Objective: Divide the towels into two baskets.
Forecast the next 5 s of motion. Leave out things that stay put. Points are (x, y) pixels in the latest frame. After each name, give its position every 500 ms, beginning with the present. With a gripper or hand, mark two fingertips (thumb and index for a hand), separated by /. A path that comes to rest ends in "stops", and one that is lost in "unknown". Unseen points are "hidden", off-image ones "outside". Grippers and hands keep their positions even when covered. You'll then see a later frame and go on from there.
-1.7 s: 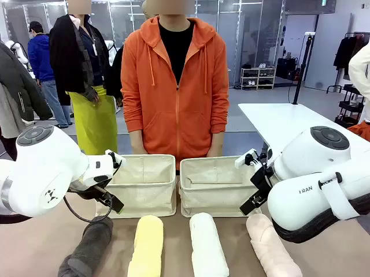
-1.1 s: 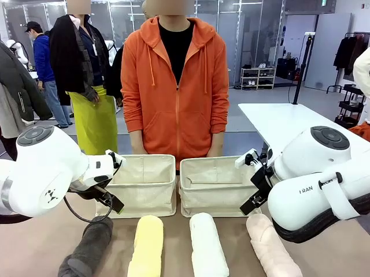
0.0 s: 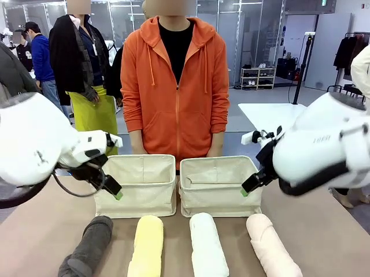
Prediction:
hand on the left: (148, 162)/(143, 169) (148, 162)/(143, 169) (148, 162)/(143, 169) (148, 162)/(143, 169) (150, 161)/(145, 169) (152, 156)/(149, 162) (149, 147)/(145, 156) (146, 146)/(138, 160) (144, 146)/(137, 161) (142, 146)/(136, 160) (141, 146)/(136, 160)
hand on the right: (207, 163)/(211, 170) (207, 163)/(211, 170) (207, 163)/(211, 170) (207, 163)/(211, 170) (209, 163)/(213, 170) (221, 162)/(224, 170) (232, 161)/(235, 169) (235, 160)/(239, 168) (230, 161)/(234, 169) (223, 162)/(226, 170) (218, 162)/(222, 170)
robot's left gripper: (120, 198)/(102, 188) (104, 173)/(92, 176) (54, 147)/(53, 162) outside outside outside outside outside outside (54, 159)/(39, 176) (71, 199)/(49, 208)
robot's right gripper: (263, 184)/(244, 194) (273, 178)/(258, 173) (325, 166)/(321, 146) outside outside stops

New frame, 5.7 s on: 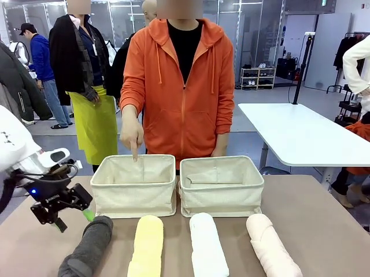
dark gray rolled towel: (87, 250) (87, 250) (88, 251) (89, 249) (87, 237) (85, 228) (89, 219) (108, 166) (129, 143) (136, 153) (137, 167)
robot's left gripper: (89, 219)/(63, 229) (101, 237)/(75, 245) (102, 254)/(81, 260) (98, 259)/(89, 261) (97, 243)/(86, 244) (96, 234)/(86, 233) (96, 236)/(86, 234) (109, 184)/(103, 177) (129, 144)/(130, 136) (130, 160)/(132, 152) (133, 174)/(136, 165)

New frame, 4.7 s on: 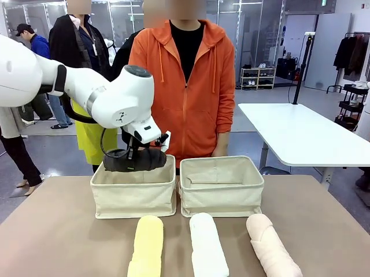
dark gray rolled towel: (135, 160) (137, 173) (136, 183) stops
hand on the left: (143, 147)/(140, 160) (146, 154)/(142, 163) (149, 160)/(144, 167) (150, 161)/(145, 168) (150, 161)/(145, 168) (150, 161)/(145, 168) (150, 161)/(145, 168) (149, 161)/(145, 168) (152, 160)/(147, 168) (157, 160)/(153, 168) (163, 160)/(158, 168)
hand on the right: (212, 162)/(216, 170) (211, 162)/(215, 170) (210, 162)/(214, 170) (210, 162)/(214, 170) (210, 162)/(214, 170) (209, 162)/(213, 170) (209, 162)/(213, 170) (209, 162)/(213, 170) (211, 162)/(215, 170) (215, 155)/(217, 163) (221, 145)/(223, 156)
robot's left gripper: (131, 167)/(133, 159) (132, 177)/(136, 163) (133, 175)/(137, 157) (134, 175)/(138, 158) (134, 175)/(138, 158) (134, 167)/(136, 150) (115, 149)/(112, 136) (62, 149)/(63, 147) outside outside outside

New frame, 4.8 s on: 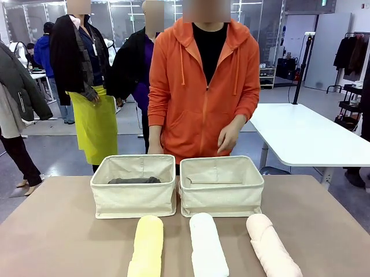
pale pink rolled towel: (273, 249) (273, 249) (273, 249) (273, 249) (273, 249) (273, 249) (273, 249) (272, 249) (271, 249) (274, 247) (279, 238)
hand on the left: (163, 160)/(158, 168) (163, 160)/(158, 168) (163, 160)/(158, 168) (156, 160)/(152, 168) (154, 160)/(149, 168) (151, 160)/(147, 168) stops
hand on the right: (219, 145)/(218, 153) (224, 145)/(230, 160) (223, 145)/(229, 160) (220, 146)/(227, 161) (217, 147)/(225, 162) (215, 146)/(223, 161) stops
robot's right gripper: outside outside outside (353, 181)/(345, 160) (314, 206)/(298, 191) (299, 219)/(278, 210) (284, 229)/(261, 223) (275, 243)/(252, 238) (267, 246)/(256, 244) (268, 243)/(258, 243) (269, 228)/(262, 232)

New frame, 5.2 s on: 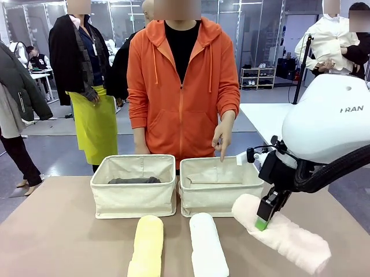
pale pink rolled towel: (281, 234) (284, 237) (262, 200) (235, 155) (221, 162) (218, 167) (213, 176) (213, 185) stops
hand on the right: (213, 147)/(221, 162) (213, 146)/(222, 162) (214, 146)/(222, 162) (214, 146)/(222, 162) (214, 146)/(222, 162) (216, 149)/(223, 163) (218, 159)/(222, 167) (215, 161)/(219, 169) stops
robot's right gripper: (267, 224)/(260, 229) (270, 228)/(264, 233) (255, 182)/(254, 191) (223, 153)/(226, 161) (210, 158)/(213, 166) (207, 159)/(212, 171) (207, 156)/(212, 171) (206, 154)/(212, 172) (206, 154)/(212, 172) (207, 154)/(213, 171) (224, 143)/(229, 159)

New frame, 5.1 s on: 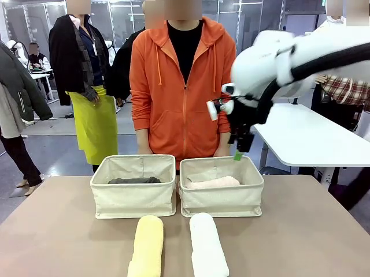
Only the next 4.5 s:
hand on the left: (153, 161)/(149, 169) (153, 161)/(149, 169) (151, 159)/(146, 168) (149, 157)/(144, 166) (148, 154)/(141, 164) (146, 149)/(139, 160) (144, 148)/(136, 160) (141, 147)/(133, 160) (137, 147)/(131, 160) (136, 148)/(131, 161)
hand on the right: (214, 162)/(218, 170) (214, 162)/(218, 170) (219, 161)/(223, 169) (223, 161)/(227, 169) (229, 161)/(233, 169) (234, 161)/(238, 169) (230, 161)/(234, 169) (226, 162)/(230, 170) (211, 162)/(214, 170) (208, 162)/(211, 170)
robot's left gripper: outside outside outside outside outside outside outside (20, 190)/(29, 200) (89, 201)/(81, 211) (124, 215)/(105, 220)
robot's right gripper: (230, 143)/(235, 158) (270, 161)/(274, 167) (342, 175)/(343, 165) outside outside stops

